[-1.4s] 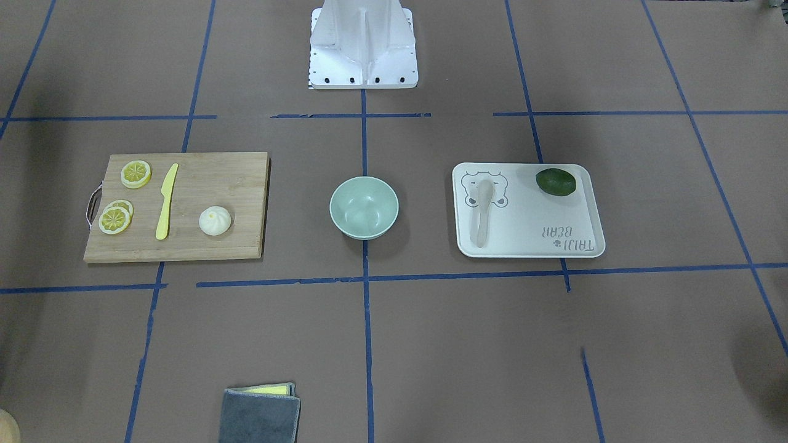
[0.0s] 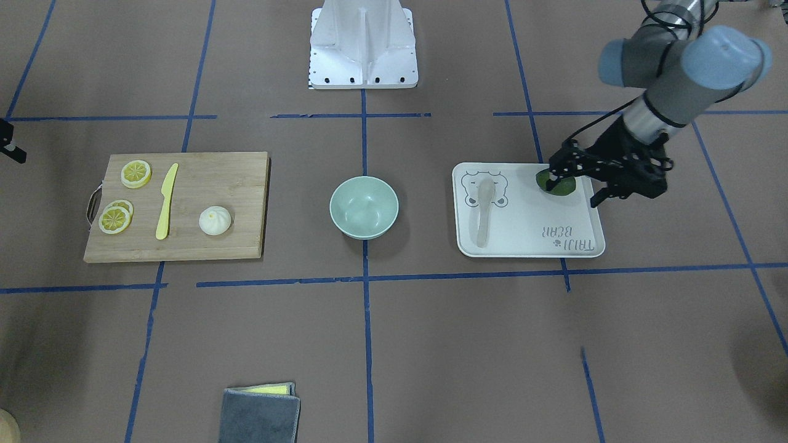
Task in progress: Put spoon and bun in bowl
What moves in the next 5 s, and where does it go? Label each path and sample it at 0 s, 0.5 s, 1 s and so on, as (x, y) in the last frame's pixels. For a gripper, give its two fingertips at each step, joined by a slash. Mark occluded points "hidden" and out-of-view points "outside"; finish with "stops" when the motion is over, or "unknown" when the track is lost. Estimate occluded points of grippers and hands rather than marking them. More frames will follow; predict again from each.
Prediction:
white spoon: (483, 209) (483, 209) (483, 209) (483, 209) (483, 209) (483, 209) (458, 212) (410, 217) (362, 222) stops
robot's left gripper: (596, 204)/(555, 188) (525, 212)/(486, 202) (509, 218)/(472, 209) (503, 222)/(470, 213) (498, 224)/(469, 216) (489, 225)/(473, 221) (479, 225)/(472, 223) (425, 217)/(418, 215) (362, 226)/(354, 222) (360, 227)/(353, 223) (377, 221)/(360, 214)
robot's right gripper: (26, 163)/outside (31, 162)/outside (35, 164)/outside (35, 165)/outside (35, 165)/outside (34, 164)/outside (34, 164)/outside (35, 163)/outside (36, 162)/outside (38, 162)/outside (53, 163)/(7, 182)

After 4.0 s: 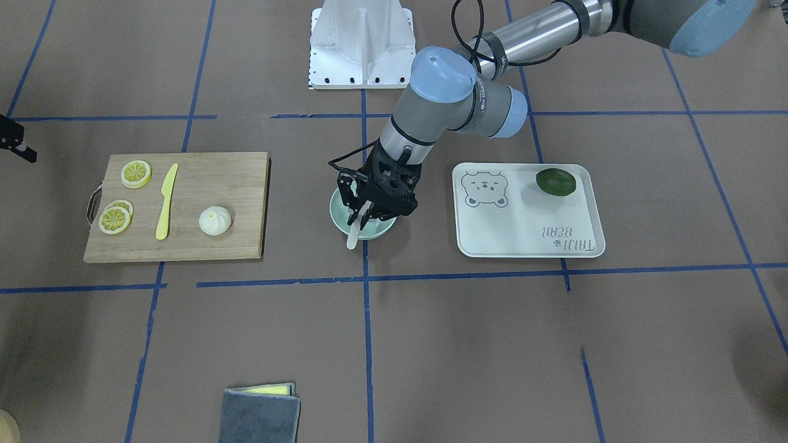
white bun: (215, 220) (215, 220) (215, 220) (215, 220) (215, 220) (218, 220) (224, 220) (234, 219) (298, 205) (361, 190) (371, 193)
robot's left gripper: (360, 226)/(353, 223) (361, 226)/(354, 223) (380, 221)/(361, 213) (452, 220)/(415, 207) (528, 219)/(489, 206) (534, 216)/(495, 203) (534, 214)/(495, 201) (535, 213)/(495, 200) (558, 201)/(517, 186) (573, 202)/(531, 187) (573, 203)/(531, 188)
robot's right gripper: (36, 162)/outside (38, 162)/outside (57, 163)/(10, 182) (160, 181)/(117, 191) (232, 202)/(188, 207) (236, 217)/(192, 219) (235, 220)/(204, 221) (238, 217)/(231, 217) (334, 191)/(328, 191) (375, 186)/(371, 186) (385, 192)/(360, 192)

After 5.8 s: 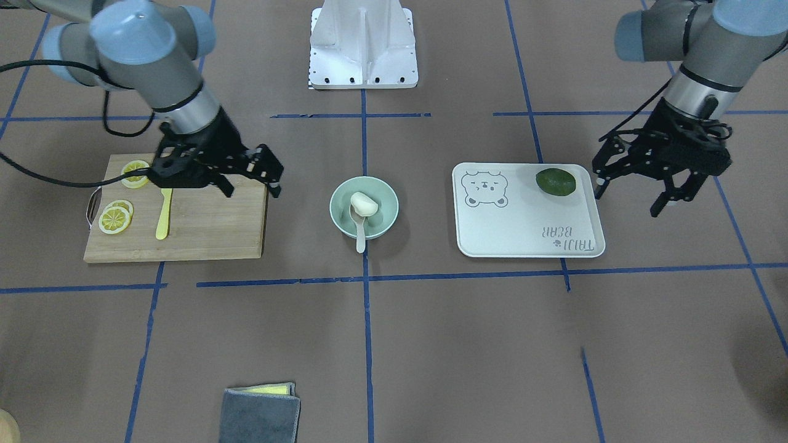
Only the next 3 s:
robot's left gripper: (651, 214)/(600, 198) outside/(739, 183) outside outside outside outside outside
robot's right gripper: (274, 197)/(230, 197) (90, 193)/(38, 200) outside outside stops

